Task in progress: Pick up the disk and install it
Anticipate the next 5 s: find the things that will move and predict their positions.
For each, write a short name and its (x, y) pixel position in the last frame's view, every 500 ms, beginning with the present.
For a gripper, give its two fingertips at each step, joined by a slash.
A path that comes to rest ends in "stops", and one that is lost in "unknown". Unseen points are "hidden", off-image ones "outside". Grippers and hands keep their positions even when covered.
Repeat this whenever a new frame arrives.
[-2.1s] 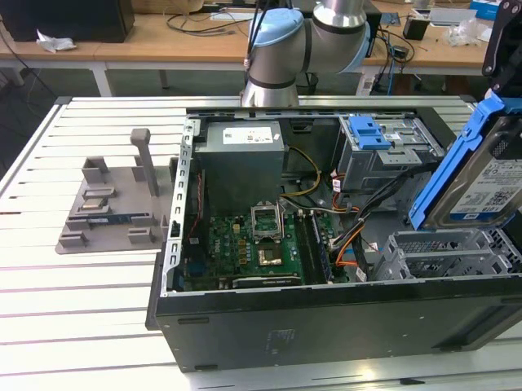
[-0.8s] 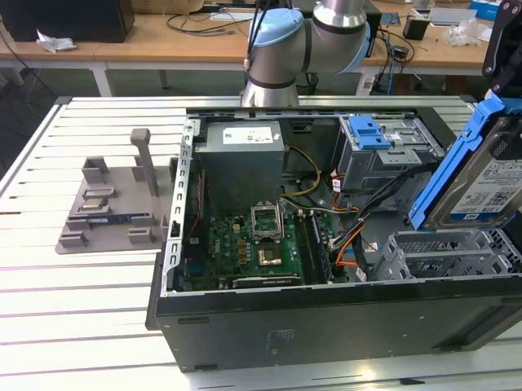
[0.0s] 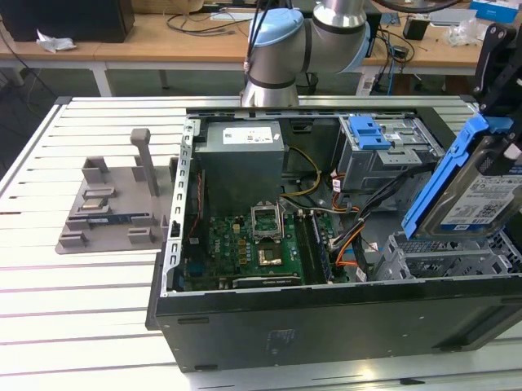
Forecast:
hard disk in blue caddy: (477, 181) (474, 186) (470, 192) (466, 197) (463, 202) (459, 207) (454, 215) (450, 221) (448, 225) (444, 231) (430, 257)
black two-finger gripper: (489, 171)/(484, 159) (484, 178)/(480, 166) (480, 184)/(476, 172) (476, 191)/(472, 179) (473, 197)/(469, 185) (468, 203)/(464, 191) (462, 211)/(458, 199) (458, 219)/(454, 206) (455, 222)/(451, 210) (454, 223)/(450, 210) (452, 221)/(446, 205)

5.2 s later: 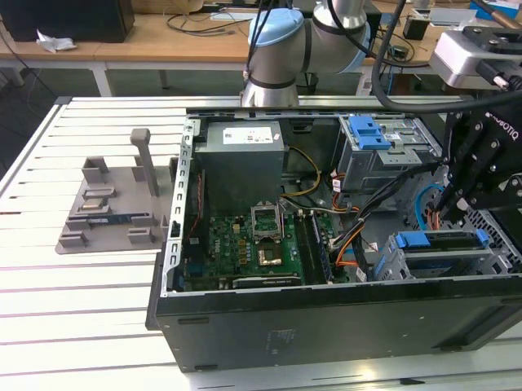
black two-finger gripper: (452, 220)/(445, 204) (452, 215)/(444, 201) (458, 213)/(451, 199) (464, 212)/(456, 198) (469, 212)/(461, 198) (474, 212)/(466, 198) (478, 212)/(471, 199) (483, 214)/(472, 199) (485, 216)/(470, 196) (476, 206)/(462, 184) (467, 199)/(454, 180)

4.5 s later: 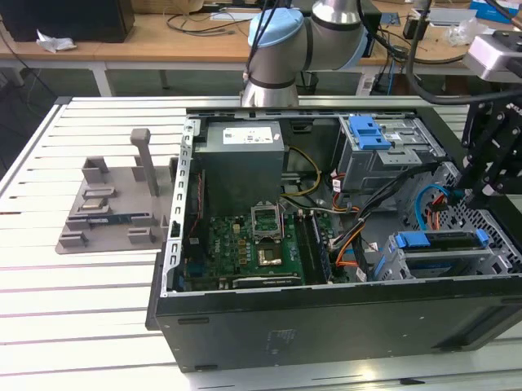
multicolored SATA power cable: (441, 206) (441, 206) (441, 206) (441, 206) (440, 205) (441, 208) (442, 212) (443, 215) (444, 219) stops
black two-finger gripper: (476, 206)/(462, 184) (467, 199)/(454, 180) (464, 201)/(452, 183) (462, 202)/(452, 187) (460, 199)/(455, 191) (460, 205)/(456, 198) (462, 213)/(458, 205) (463, 220)/(459, 213) (464, 228)/(460, 221) (464, 232)/(460, 225) (463, 234)/(459, 227)

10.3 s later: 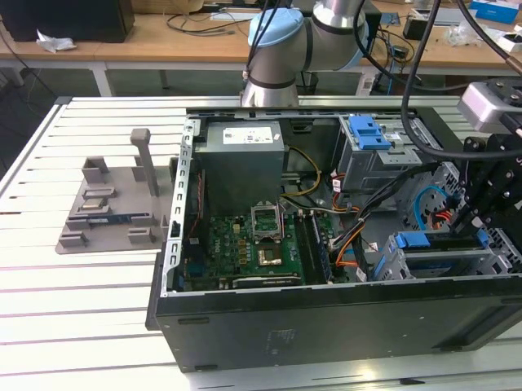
black two-finger gripper: (463, 235)/(459, 228) (463, 235)/(459, 228) (463, 236)/(459, 228) (461, 237)/(457, 230) (465, 230)/(460, 222) (469, 221)/(465, 213) (474, 212)/(470, 204) (478, 205)/(473, 197) (478, 205)/(473, 197) (478, 207)/(467, 191) (474, 208)/(459, 188)

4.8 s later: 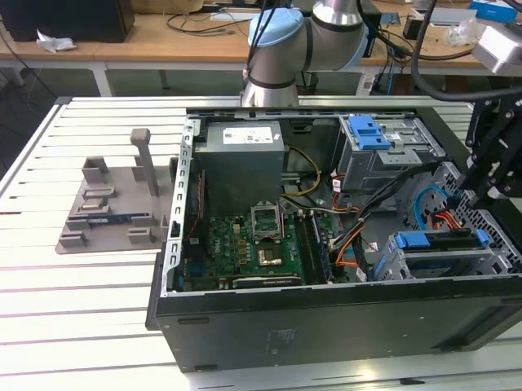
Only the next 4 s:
blue SATA data cable: (430, 204) (430, 204) (430, 204) (430, 204) (429, 204) (428, 208) (426, 211) stops
black two-finger gripper: (479, 208)/(464, 187) (466, 209)/(453, 189) (460, 209)/(450, 194) (457, 208)/(450, 197) (455, 207)/(450, 199) (454, 215)/(449, 207) (452, 223)/(447, 215) (450, 229)/(446, 221) (451, 232)/(446, 225)

